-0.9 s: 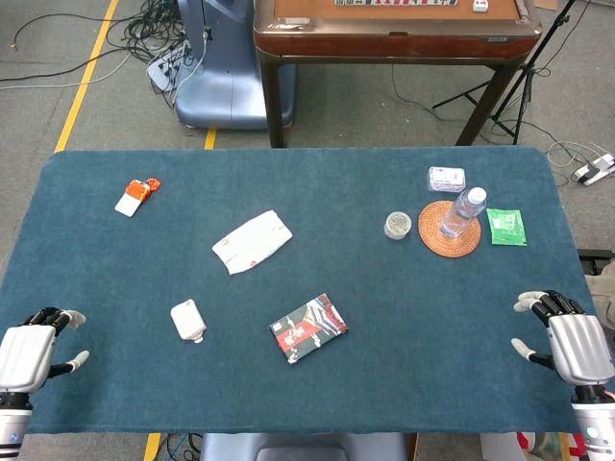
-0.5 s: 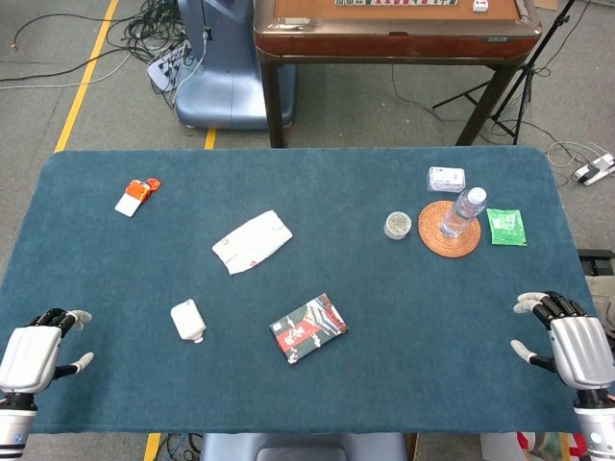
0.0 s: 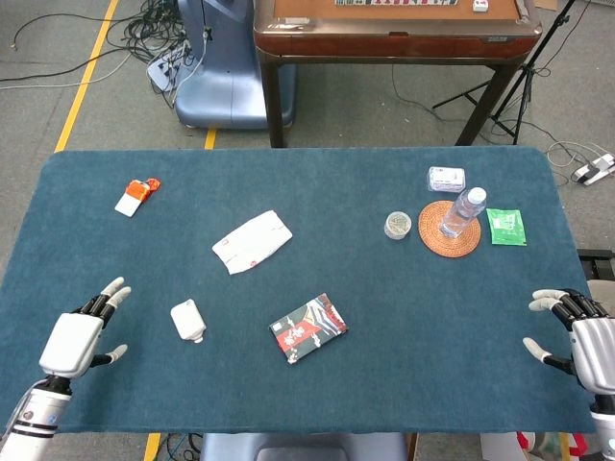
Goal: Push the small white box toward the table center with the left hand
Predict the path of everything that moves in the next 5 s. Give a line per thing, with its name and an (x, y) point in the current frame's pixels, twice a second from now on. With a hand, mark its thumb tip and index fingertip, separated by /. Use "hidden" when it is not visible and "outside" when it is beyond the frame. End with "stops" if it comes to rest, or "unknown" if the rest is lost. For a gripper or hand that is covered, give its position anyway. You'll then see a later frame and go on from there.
small white box: (187, 321) (187, 321) (187, 321) (187, 321) (187, 321) (192, 321) (200, 320) (210, 320) (219, 320) stops
left robot hand: (125, 348)/(129, 289) (149, 340)/(159, 279) (155, 334)/(167, 275) (160, 329)/(172, 272) (169, 322)/(182, 264) (180, 320)/(194, 264) (189, 316)/(206, 261) (200, 312)/(219, 258) (212, 311)/(234, 255) (207, 321)/(229, 265) (200, 332)/(224, 278)

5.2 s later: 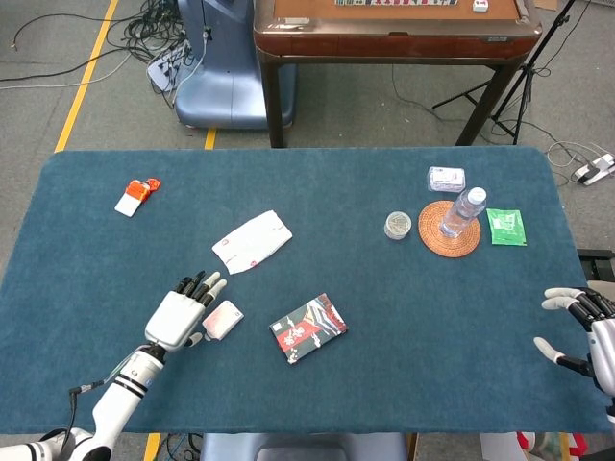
small white box: (223, 320) (224, 319) (230, 315) (238, 312) (245, 307) (252, 303) (265, 296) (276, 288) stops
left robot hand: (201, 335)/(225, 281) (209, 332)/(232, 277) (215, 325)/(240, 272) (223, 323)/(250, 271) (230, 316)/(256, 264) (238, 313)/(266, 262) (250, 306)/(278, 253) (260, 297)/(286, 242) (256, 296)/(281, 243) (210, 307)/(231, 251) (146, 315)/(160, 261)
right robot hand: (536, 340)/(543, 305) (538, 340)/(545, 305) (539, 338)/(548, 303) (540, 338)/(548, 304) (535, 339)/(542, 304) (538, 338)/(546, 304) (546, 338)/(556, 304) (552, 339)/(563, 304) (552, 339)/(563, 304) (547, 340)/(556, 305) (546, 340)/(555, 306)

